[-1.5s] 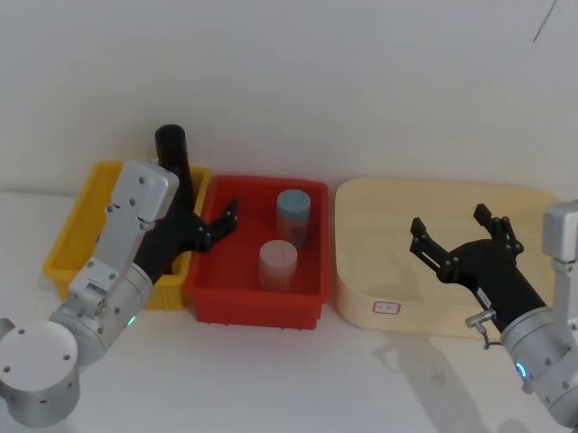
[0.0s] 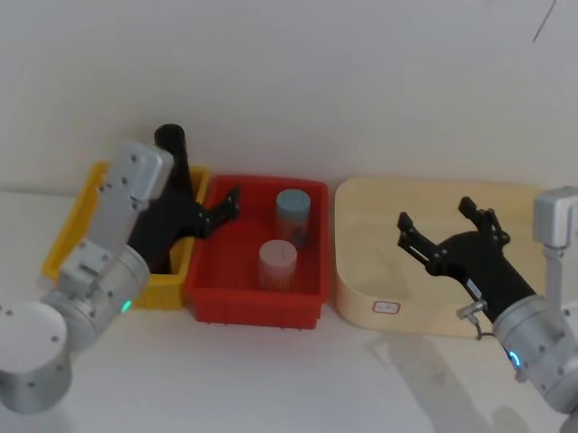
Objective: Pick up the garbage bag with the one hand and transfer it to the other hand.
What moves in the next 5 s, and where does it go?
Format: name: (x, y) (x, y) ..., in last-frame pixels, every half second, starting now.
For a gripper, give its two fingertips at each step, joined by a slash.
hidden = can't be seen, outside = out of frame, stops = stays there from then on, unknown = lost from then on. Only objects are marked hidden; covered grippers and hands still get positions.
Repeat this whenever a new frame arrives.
robot's left gripper: (183, 153)/(240, 185) (121, 102)/(181, 137) (47, 114)/(104, 145) (56, 146)/(104, 172) (86, 159)/(130, 187) (119, 170)/(160, 199) (144, 185)/(183, 214) (151, 187)/(191, 216) (154, 187)/(194, 215) (151, 187)/(192, 214) (153, 188)/(190, 212)
robot's right gripper: (402, 214)/(461, 198) (330, 186)/(386, 168) (266, 195)/(322, 178) (244, 209)/(299, 192) (236, 216)/(291, 200) (231, 214)/(285, 198) (235, 220)/(287, 204) (240, 228)/(290, 214) (245, 241)/(295, 227) (250, 251)/(298, 237) (254, 253)/(296, 240)

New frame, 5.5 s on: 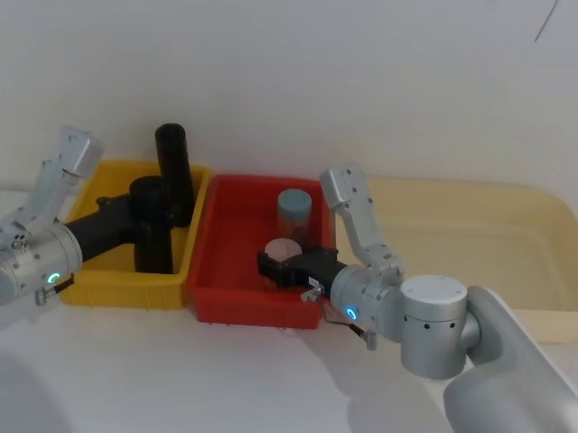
black garbage bag roll: (152, 225) (154, 206) (175, 143) (244, 66) (302, 80) (357, 116) (388, 138) (398, 147) (413, 161) (410, 167) (403, 169)
toothpick jar with pink lid: (283, 264) (283, 256) (295, 218) (352, 166) (413, 177) (475, 205) (493, 265) (504, 277) (511, 275) stops
robot's left gripper: (161, 193)/(181, 206) (163, 171)/(180, 182) (177, 93)/(196, 105) (250, 7)/(270, 20) (361, 4)/(379, 16) (411, 76)/(427, 85) (399, 97)/(415, 105) (409, 103)/(425, 111) (430, 122)/(445, 130) (430, 127)/(445, 136) (416, 128)/(431, 137)
robot's right gripper: (259, 253)/(292, 243) (258, 246)/(291, 236) (265, 197)/(301, 186) (324, 139)/(365, 127) (420, 130)/(467, 120) (495, 172)/(544, 167) (476, 211)/(524, 208) (459, 222)/(520, 218) (436, 212)/(499, 198) (403, 211)/(462, 191) (385, 201)/(440, 184)

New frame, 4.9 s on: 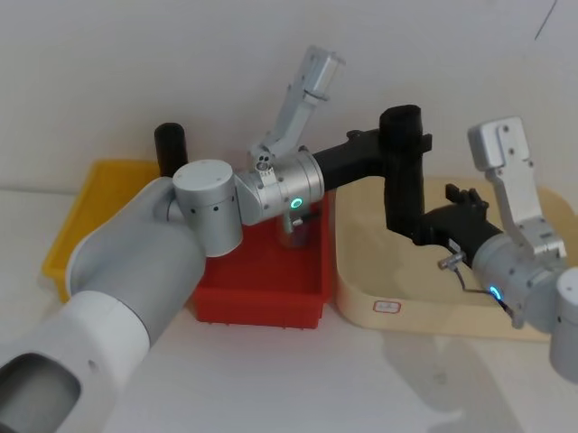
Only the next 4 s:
black garbage bag roll: (403, 170) (401, 167) (398, 168) (395, 169) (398, 167) (426, 160) (490, 145) (473, 213) (471, 211)
robot's left gripper: (418, 128)/(433, 137) (416, 126)/(432, 135) (418, 124)/(434, 133) (418, 123)/(434, 132) (416, 121)/(440, 134) (407, 116)/(448, 139) stops
robot's right gripper: (389, 203)/(444, 185) (365, 193)/(418, 176) (359, 186)/(401, 172) (363, 182)/(391, 173) (361, 182)/(390, 173) (399, 169)/(428, 163) (464, 141)/(498, 138) (477, 132)/(532, 130) (484, 130)/(538, 129)

